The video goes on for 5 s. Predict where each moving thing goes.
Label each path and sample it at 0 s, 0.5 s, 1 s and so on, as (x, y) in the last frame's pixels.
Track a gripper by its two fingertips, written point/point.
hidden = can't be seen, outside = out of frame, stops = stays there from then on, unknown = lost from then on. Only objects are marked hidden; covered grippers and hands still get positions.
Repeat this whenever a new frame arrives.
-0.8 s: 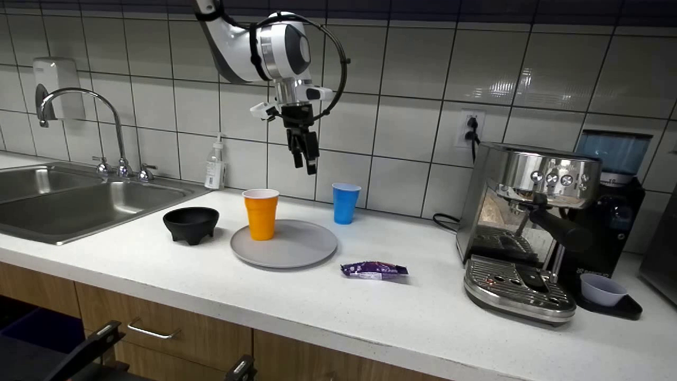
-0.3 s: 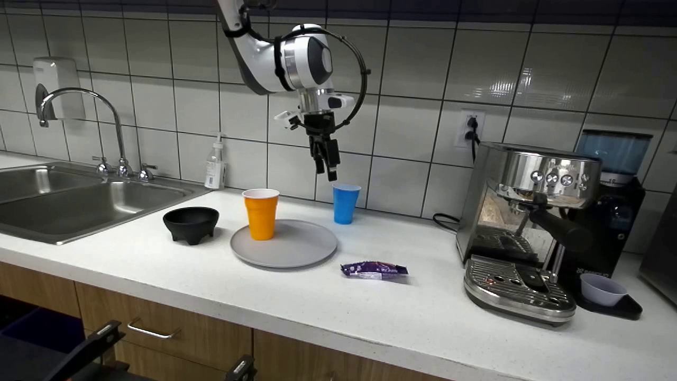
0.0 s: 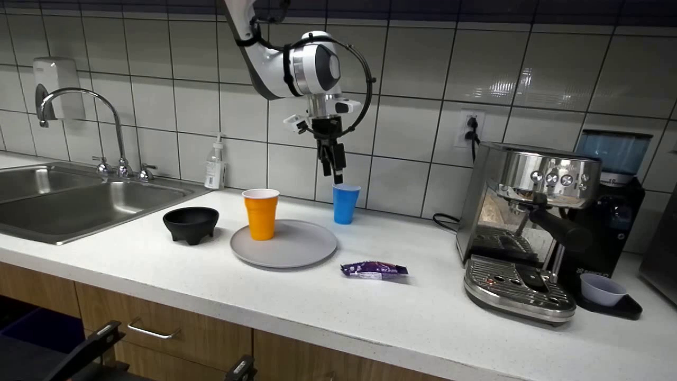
blue plastic cup: (345, 203) (345, 203) (345, 203) (345, 203) (345, 203) (345, 203) (345, 203) (343, 199) (337, 199) (328, 203) (321, 208)
gripper: (340, 184)/(327, 177) (346, 187)/(334, 180) (351, 192)/(340, 186) (354, 196)/(343, 190) (353, 201)/(345, 196) (351, 202)/(349, 200) (351, 198)/(350, 197) (350, 193)/(350, 192) (344, 194)/(343, 193) (335, 196)/(335, 195) (327, 199)/(326, 199)

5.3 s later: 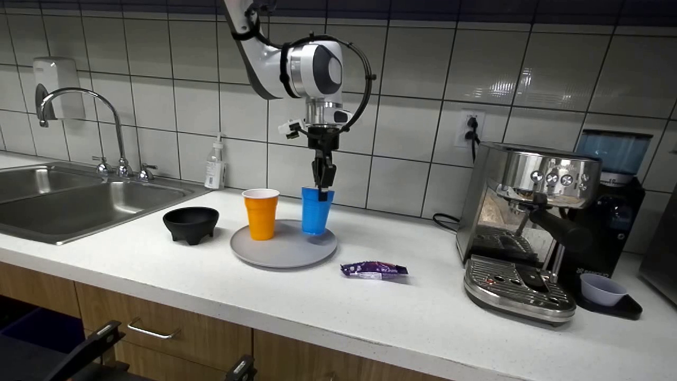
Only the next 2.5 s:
blue plastic cup: (316, 211) (309, 221) (305, 226) stops
gripper: (323, 202)/(323, 202) (316, 213)/(315, 212) (309, 219)/(307, 218) (308, 217)/(300, 211) (301, 193)/(288, 186) (284, 183)/(269, 177)

